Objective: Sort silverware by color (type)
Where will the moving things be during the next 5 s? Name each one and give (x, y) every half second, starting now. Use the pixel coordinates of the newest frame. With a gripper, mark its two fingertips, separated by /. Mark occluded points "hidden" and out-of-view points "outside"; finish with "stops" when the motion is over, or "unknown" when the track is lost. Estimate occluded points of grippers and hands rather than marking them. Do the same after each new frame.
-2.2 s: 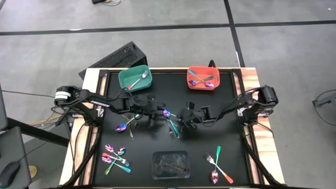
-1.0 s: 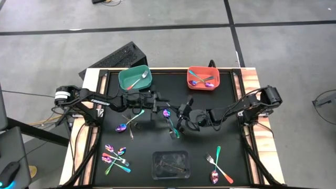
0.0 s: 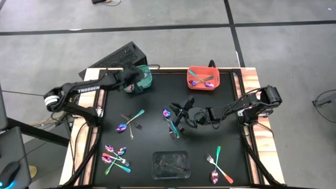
left gripper: (141, 81)/(141, 79) (139, 82)/(138, 80) (141, 86)/(138, 80) (139, 85)/(136, 79) (140, 87)/(138, 81) (153, 104)/(152, 98) (155, 106)/(154, 101) (157, 103)/(156, 100) (157, 106)/(155, 104) stops
right gripper: (169, 107)/(172, 103) (169, 106)/(172, 102) (173, 93)/(175, 89) (171, 92)/(173, 88) (168, 102)/(171, 98) (178, 122)/(180, 118) (196, 134)/(196, 130) (178, 129)/(178, 124) (171, 127)/(175, 122) (171, 123)/(174, 121) (173, 120)/(175, 118)

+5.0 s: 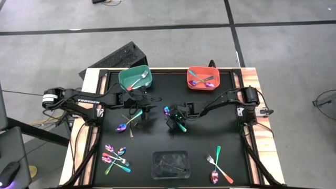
iridescent spoon: (174, 119) (185, 96) (193, 87) (200, 79) (203, 81) stops
left gripper: (156, 107)/(155, 104) (156, 107)/(155, 104) (156, 108)/(155, 105) (154, 107)/(153, 104) (155, 105)/(154, 103) (155, 105)/(154, 103) (152, 108)/(151, 106) (140, 123)/(141, 119) (129, 141)/(131, 138) (118, 157)/(121, 154) (120, 152)/(124, 149)
right gripper: (173, 120)/(175, 118) (184, 98)/(186, 96) (192, 89)/(193, 87) (200, 81)/(201, 79) (202, 81)/(203, 74) (193, 91)/(195, 85) (185, 101)/(188, 96) (181, 107)/(183, 103) (181, 105)/(183, 101) (181, 106)/(183, 102) (177, 111)/(179, 107)

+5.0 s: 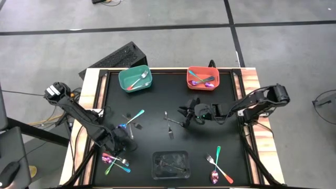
black plastic fork: (178, 123) (178, 123) (178, 123) (178, 123) (178, 123) (180, 126) (179, 137) (179, 148) (175, 159) (170, 165) (169, 166)
left gripper: (120, 152)/(124, 149) (145, 133)/(146, 129) (158, 111)/(158, 106) (157, 109)/(157, 103) (156, 108)/(155, 103) (154, 109)/(154, 104) stops
right gripper: (177, 111)/(179, 107) (177, 119)/(179, 114) (178, 123)/(180, 118) (176, 126)/(177, 120) (177, 124)/(178, 122) (179, 127)/(180, 125) (179, 138)/(178, 136) (178, 149)/(177, 147) (175, 160)/(174, 158) (175, 162)/(170, 156) (173, 148)/(169, 143)

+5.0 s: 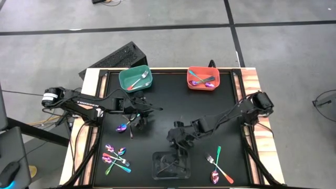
black plastic fork: (174, 129) (174, 129) (174, 129) (174, 128) (174, 127) (171, 128) (171, 140) (172, 158) (170, 167) stops
left gripper: (153, 110)/(153, 104) (152, 109)/(151, 103) (150, 109)/(149, 102) (149, 110)/(148, 103) (147, 111)/(146, 104) (146, 111)/(145, 105) (144, 114)/(143, 107) (141, 118)/(138, 112) (137, 121)/(134, 115) (134, 122)/(130, 117) (132, 122)/(129, 119)
right gripper: (173, 148)/(169, 143) (174, 130)/(171, 126) (176, 127)/(171, 122) (175, 127)/(172, 123) (175, 127)/(173, 126) (172, 129)/(171, 127) (171, 141)/(170, 139) (171, 157)/(170, 155) (170, 156)/(167, 151) (165, 140)/(165, 135) (166, 132)/(166, 128)

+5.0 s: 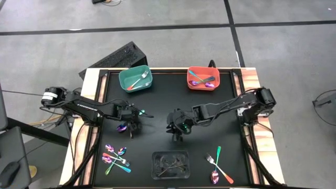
iridescent spoon: (129, 122) (130, 121) (134, 118) (153, 110) (163, 107) (164, 106) (163, 106) (165, 119) (162, 122) stops
left gripper: (132, 122)/(129, 119) (131, 122)/(130, 120) (136, 118)/(135, 116) (159, 108)/(159, 106) (165, 105)/(165, 103) (166, 104)/(166, 102) (165, 103)/(165, 101) (164, 103)/(164, 99) (160, 108)/(160, 105) (158, 122)/(158, 116) (162, 125)/(162, 120)
right gripper: (166, 132)/(166, 128) (168, 127)/(168, 122) (174, 125)/(175, 120) (174, 117)/(176, 113) (167, 110)/(169, 105) (164, 105)/(167, 101) (164, 103)/(166, 100) (162, 103)/(164, 101) (167, 112)/(168, 109) (169, 113)/(171, 110) (173, 111)/(175, 108)

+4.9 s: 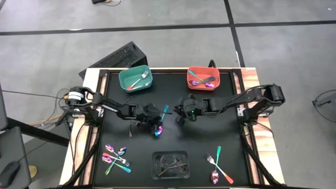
iridescent spoon: (162, 122) (163, 123) (163, 125) (163, 126) (165, 125) (166, 123) (176, 110) (188, 95) (198, 85) (203, 80) hidden
left gripper: (162, 125)/(162, 120) (163, 124)/(162, 121) (164, 126)/(162, 124) (165, 125)/(164, 122) (167, 121)/(167, 117) (166, 115)/(164, 111) (160, 112)/(158, 108) (154, 109)/(152, 107) (149, 107)/(148, 105) (148, 106)/(146, 104) (140, 117)/(139, 113)
right gripper: (173, 110)/(175, 107) (174, 113)/(175, 109) (172, 122)/(173, 117) (171, 127)/(172, 122) (171, 126)/(171, 123) (172, 125)/(172, 123) (181, 112)/(181, 110) (192, 98)/(192, 96) (201, 87)/(202, 85) (204, 82)/(206, 78) (188, 94)/(191, 89)

